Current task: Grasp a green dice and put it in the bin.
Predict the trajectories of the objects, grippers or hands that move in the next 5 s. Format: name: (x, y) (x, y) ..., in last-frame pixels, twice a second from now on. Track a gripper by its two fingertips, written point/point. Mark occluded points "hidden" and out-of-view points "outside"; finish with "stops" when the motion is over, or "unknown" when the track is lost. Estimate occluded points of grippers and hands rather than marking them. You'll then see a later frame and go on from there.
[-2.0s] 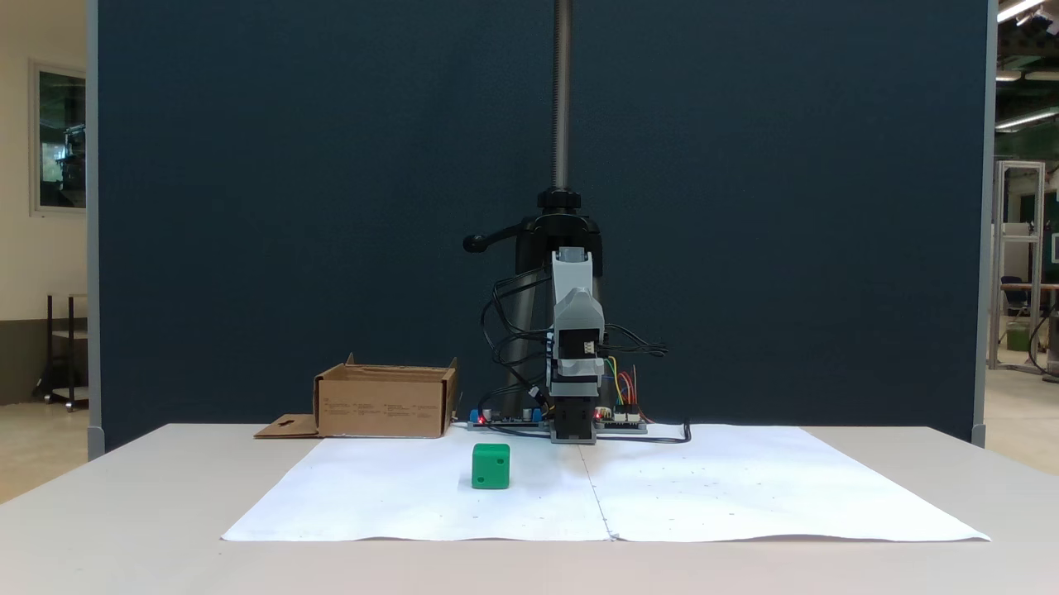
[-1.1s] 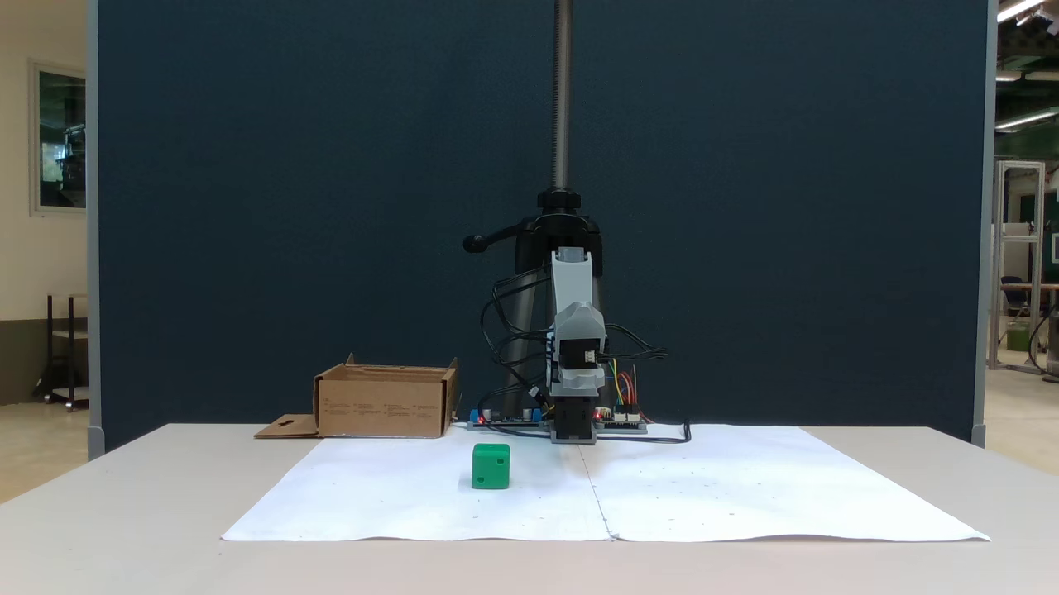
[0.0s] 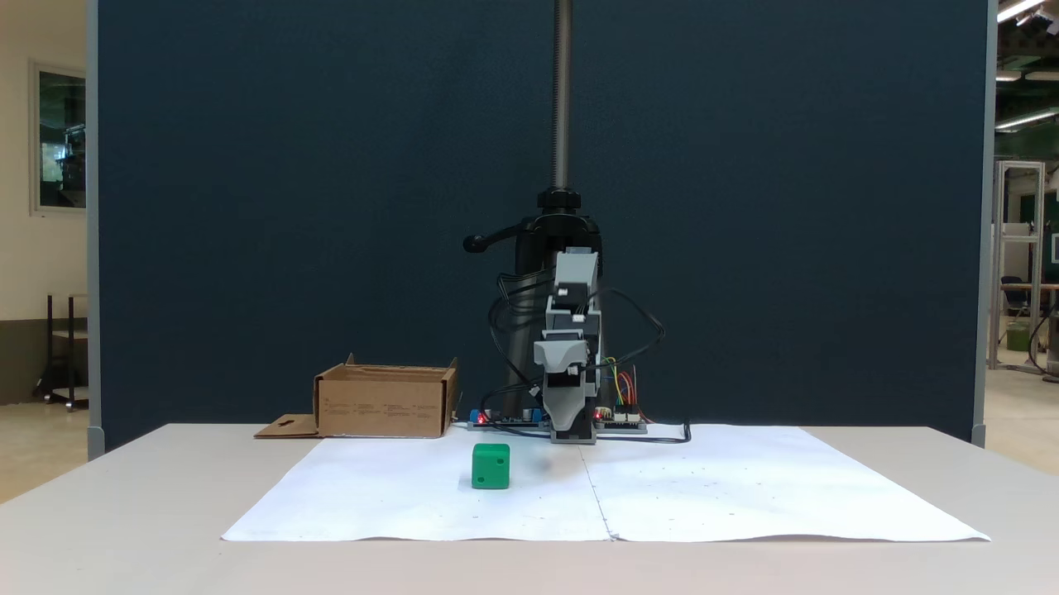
gripper: (561, 355)/(568, 400) (525, 317)/(540, 354) (475, 351)/(503, 375) (465, 391)/(487, 404) (466, 426)/(474, 428) (469, 446)/(472, 442) (463, 441)/(474, 440) (478, 467)/(486, 460) (481, 480)/(488, 469) (482, 498)/(489, 485) (483, 498)/(488, 488)

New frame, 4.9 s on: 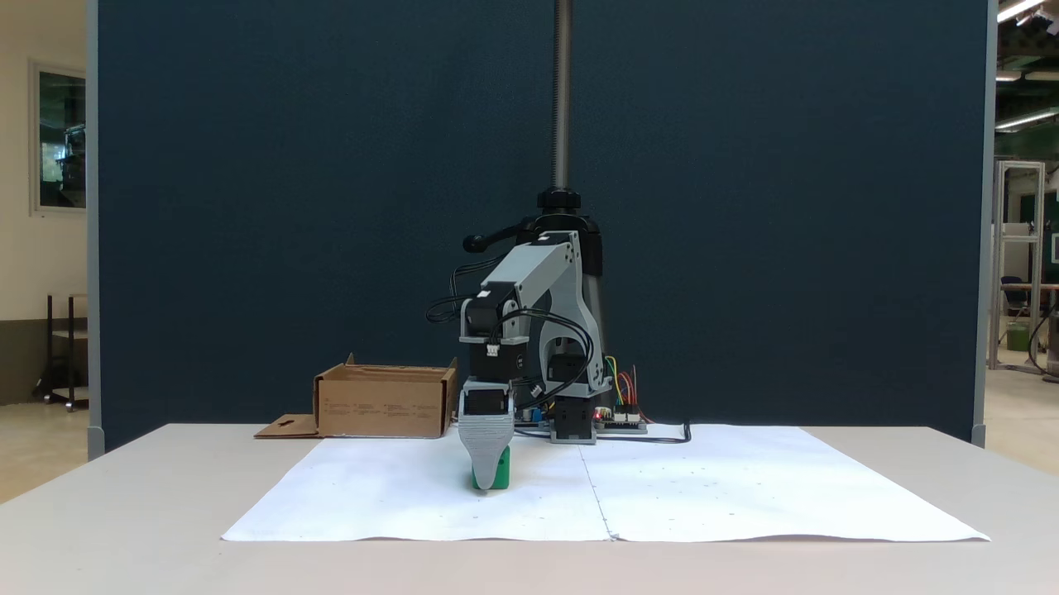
green dice: (490, 466) (489, 459) (466, 419) (393, 335) (340, 319) (356, 321) (379, 326) hidden hidden hidden hidden
gripper: (482, 497)/(488, 487) (484, 497)/(488, 491) (453, 442)/(465, 444) (340, 307)/(362, 326) (292, 306)/(307, 323) (319, 305)/(332, 321) (363, 329)/(381, 340) (353, 331)/(385, 347) (326, 321)/(360, 342) (338, 242)/(364, 278) (388, 231)/(416, 278)

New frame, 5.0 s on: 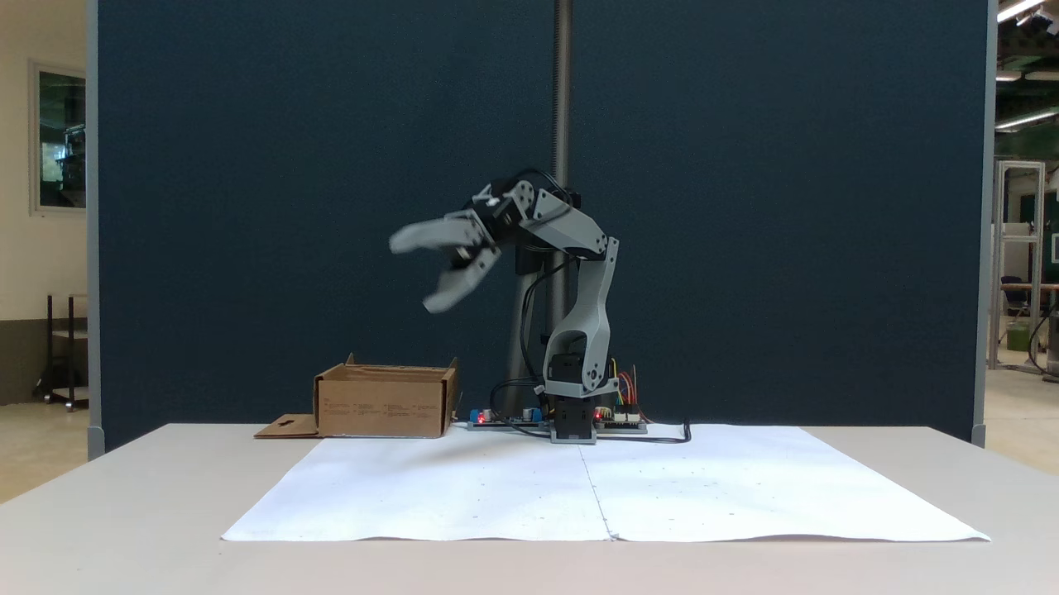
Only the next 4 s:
gripper: (388, 231)/(416, 278) (514, 316)/(531, 361) (580, 384)/(586, 426) (580, 377)/(586, 425) (581, 329)/(586, 383) (586, 304)/(585, 360) (586, 304)/(585, 360) (582, 302)/(582, 357) (593, 296)/(593, 351)

